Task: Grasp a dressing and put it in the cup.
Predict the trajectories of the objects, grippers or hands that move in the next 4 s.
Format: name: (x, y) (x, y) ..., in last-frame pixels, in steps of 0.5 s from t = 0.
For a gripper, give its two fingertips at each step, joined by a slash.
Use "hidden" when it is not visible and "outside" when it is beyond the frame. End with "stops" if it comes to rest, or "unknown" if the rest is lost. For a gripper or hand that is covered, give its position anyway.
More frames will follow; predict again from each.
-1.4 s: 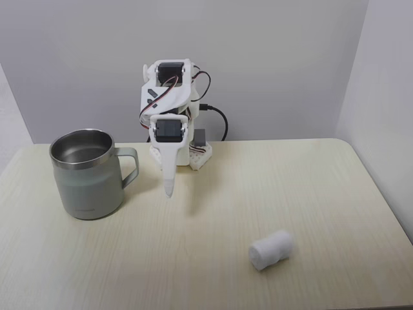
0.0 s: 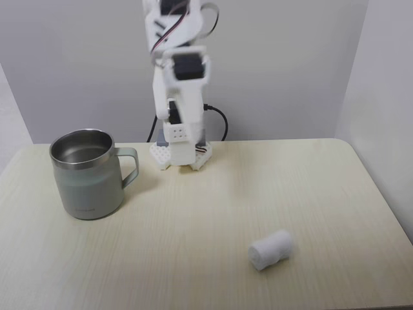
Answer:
white gauze roll: (272, 250) (272, 250) (272, 250) (264, 243) (173, 181) (82, 120) (81, 123) (79, 135) hidden
white robot gripper: (196, 143)/(193, 138) (285, 226)/(256, 204) (291, 269)/(263, 240) (276, 253)/(265, 237) (177, 192)/(176, 181) (78, 132)/(87, 124) (76, 133)/(87, 124) (71, 144)/(89, 132) (72, 150)/(93, 136)

